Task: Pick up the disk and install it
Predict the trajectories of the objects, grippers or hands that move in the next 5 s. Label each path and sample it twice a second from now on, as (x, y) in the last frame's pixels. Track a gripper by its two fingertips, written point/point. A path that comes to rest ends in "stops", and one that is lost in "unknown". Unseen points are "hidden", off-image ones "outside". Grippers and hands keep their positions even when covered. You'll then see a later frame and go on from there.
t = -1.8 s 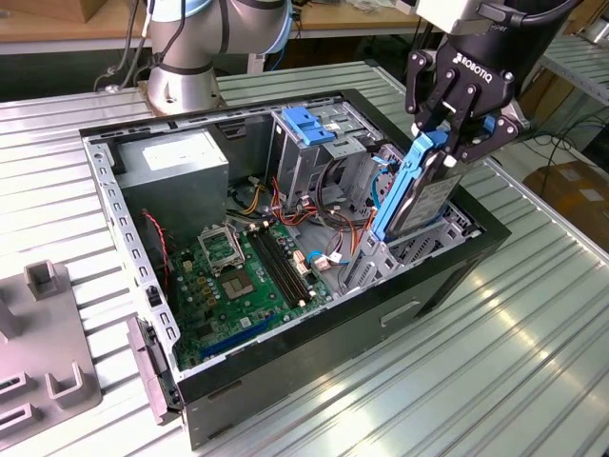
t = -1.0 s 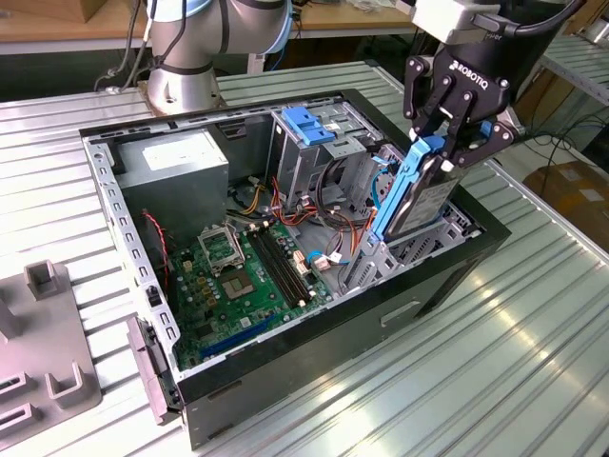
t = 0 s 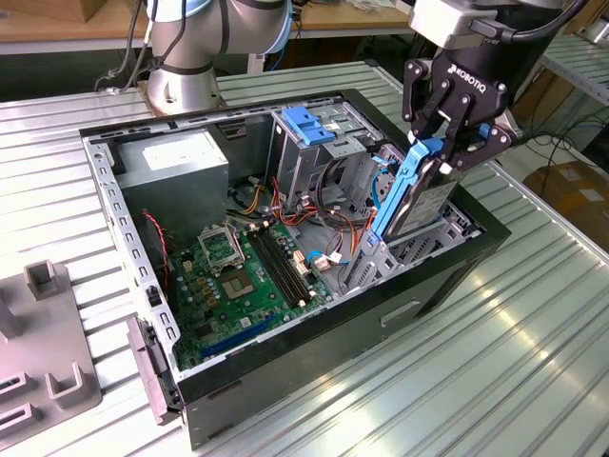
hard disk in blue caddy: (428, 189) (427, 190) (427, 191) (425, 193) (425, 194) (424, 196) (423, 198) (422, 199) (422, 201) stops
gripper: (414, 164)/(430, 181) (413, 166)/(429, 182) (412, 167)/(428, 184) (411, 169)/(427, 185) (411, 171)/(427, 187) (410, 172)/(426, 188) (409, 174)/(425, 190) (408, 175)/(424, 191) (407, 177)/(423, 193) stops

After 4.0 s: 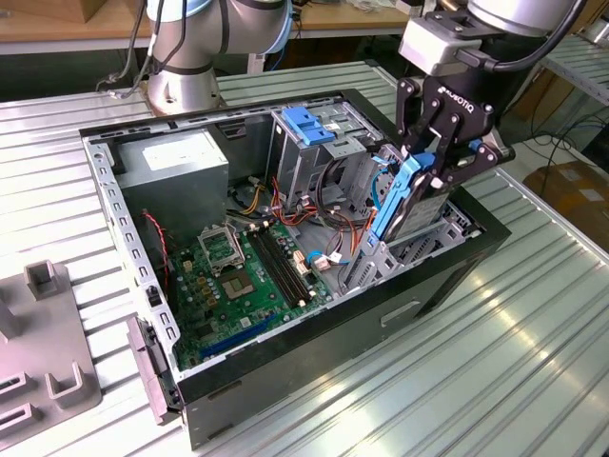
hard disk in blue caddy: (422, 201) (421, 203) (420, 205) (420, 206) (419, 208) (418, 211) (416, 213) (415, 216) (414, 219) (413, 221) (411, 224)
gripper: (407, 177)/(423, 193) (406, 179)/(422, 194) (405, 180)/(421, 196) (404, 183)/(420, 198) (403, 185)/(418, 201) (402, 188)/(417, 203) (401, 190)/(416, 205) (400, 193)/(414, 209) (398, 196)/(413, 212) (397, 200)/(411, 215) (396, 202)/(410, 218)

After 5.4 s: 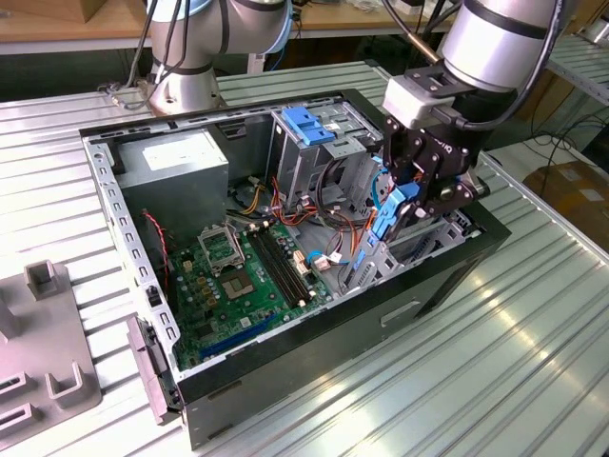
hard disk in blue caddy: (410, 226) (410, 226) (408, 230) (402, 239) (396, 248) (393, 253) stops
gripper: (395, 204)/(410, 220) (395, 205)/(409, 220) (395, 204)/(410, 221) (394, 202)/(411, 222) (396, 206)/(408, 219) (402, 212)/(402, 213) (402, 213)/(402, 213) (402, 213)/(402, 213) (403, 212)/(403, 213) (407, 210)/(408, 211) (411, 209)/(411, 209)

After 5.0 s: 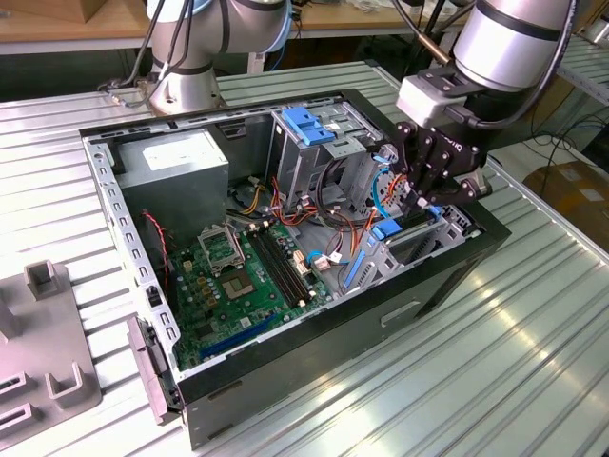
gripper: (411, 209)/(411, 209) (414, 208)/(415, 208) (418, 207)/(418, 207) (421, 205)/(422, 205) (426, 203)/(427, 203) (432, 201)/(432, 201) (437, 200)/(437, 200) (438, 199)/(438, 200) (438, 197)/(438, 198) stops

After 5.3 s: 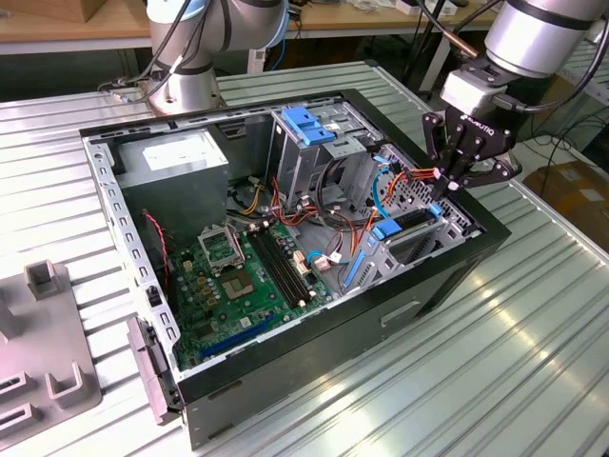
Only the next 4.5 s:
gripper: (439, 193)/(440, 193) (441, 193)/(441, 193) (443, 187)/(444, 187) (446, 179)/(446, 179) (448, 176)/(448, 176) (449, 175)/(450, 175) (451, 175)/(451, 175) stops

